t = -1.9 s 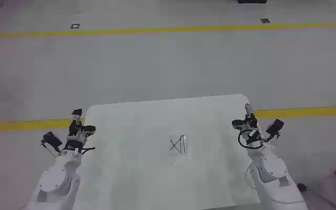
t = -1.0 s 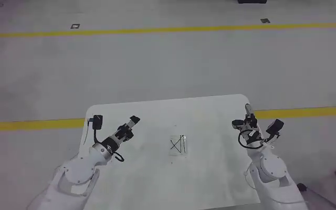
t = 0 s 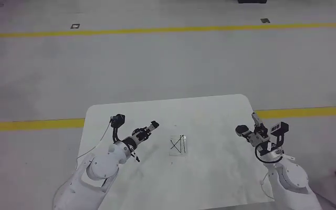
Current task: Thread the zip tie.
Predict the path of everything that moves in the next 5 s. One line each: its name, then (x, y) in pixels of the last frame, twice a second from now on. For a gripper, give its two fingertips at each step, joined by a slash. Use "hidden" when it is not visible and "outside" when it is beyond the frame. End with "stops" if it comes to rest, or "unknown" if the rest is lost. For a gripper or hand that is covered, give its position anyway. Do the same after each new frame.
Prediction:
left gripper: (157, 123)/(149, 133) (158, 124)/(149, 131) (188, 138)/(167, 139) (190, 141)/(169, 138) (196, 145)/(174, 140) (199, 145)/(177, 141) (198, 144)/(177, 141) (191, 144)/(178, 141) (186, 144)/(178, 141) stops
right gripper: (254, 113)/(237, 129) (258, 121)/(240, 132) stops

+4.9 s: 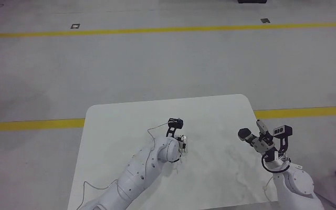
black zip tie: (181, 144) (182, 143) (187, 138) (190, 141) (193, 145) (194, 147) (196, 150) (201, 150) (201, 150) (199, 149) (198, 150)
left gripper: (185, 146)/(180, 142) (186, 144)/(182, 141) (189, 138)/(187, 136) (191, 139)/(190, 138) (194, 143)/(193, 142) (196, 145)/(194, 145) (198, 148)/(196, 148) (203, 149)/(201, 149) (203, 149)/(201, 149) (201, 149)/(199, 149) (200, 149)/(198, 150)
right gripper: (258, 121)/(240, 132) (258, 121)/(240, 132) (258, 121)/(240, 132) (251, 123)/(232, 132) (242, 125)/(222, 133) (230, 124)/(213, 133) (218, 122)/(204, 131) (208, 126)/(199, 134) (204, 129)/(197, 135) (199, 134)/(196, 138) (198, 137)/(197, 139)

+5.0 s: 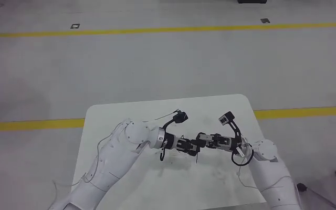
black zip tie: (198, 150) (199, 151) (200, 149) (201, 146) (202, 142) (203, 134) (204, 124) (201, 121) (198, 122) (195, 124) (194, 125)
left gripper: (200, 149)/(198, 150) (201, 150)/(198, 151) (203, 148)/(196, 148) (205, 145)/(193, 146) (206, 139)/(192, 142) (204, 127)/(193, 135) (199, 118)/(193, 129) (198, 117)/(194, 129) (198, 117)/(195, 129) stops
right gripper: (198, 136)/(197, 139) (198, 138)/(198, 140) (201, 136)/(200, 137) (203, 133)/(203, 135) (205, 129)/(205, 131) (207, 123)/(206, 125) (210, 116)/(209, 119) (208, 114)/(207, 117) (204, 115)/(204, 117) (201, 115)/(201, 118) (200, 117)/(200, 119)

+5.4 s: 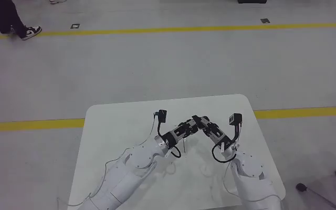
black zip tie: (193, 125) (193, 125) (193, 125) (192, 125) (192, 125) (192, 124) (191, 123) (189, 124) (187, 124) (186, 124) (163, 114)
left gripper: (198, 118)/(197, 129) (198, 118)/(197, 128) (199, 118)/(198, 128) (199, 118)/(198, 128) (197, 120)/(197, 125) (196, 121)/(197, 124) (195, 120)/(196, 123) (195, 120)/(196, 123) (194, 119)/(195, 122) (193, 119)/(194, 121) (169, 108)/(169, 110)
right gripper: (200, 118)/(200, 120) (200, 117)/(200, 120) (200, 117)/(200, 120) (200, 117)/(200, 120) (199, 117)/(200, 119) (199, 116)/(200, 118) (198, 116)/(199, 118) (202, 114)/(201, 120) (207, 112)/(204, 121) (214, 114)/(208, 124) (201, 118)/(201, 131)

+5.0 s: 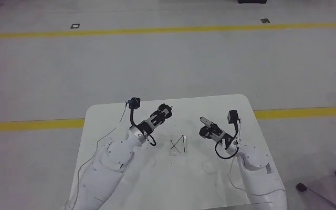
black zip tie: (163, 114) (152, 112) (140, 109) (128, 106) (120, 106) stops
left gripper: (169, 108)/(169, 110) (157, 105)/(157, 107) (145, 102)/(145, 104) (133, 99)/(132, 101) (124, 98)/(123, 100) stops
right gripper: (201, 118)/(201, 131) (192, 122)/(195, 133) (183, 127)/(190, 135) (175, 131)/(185, 137) (175, 131)/(185, 137) (178, 135)/(188, 137) (177, 136)/(186, 137) (170, 134)/(179, 135) (168, 140)/(177, 140) (166, 140)/(175, 140) (167, 141)/(174, 140)

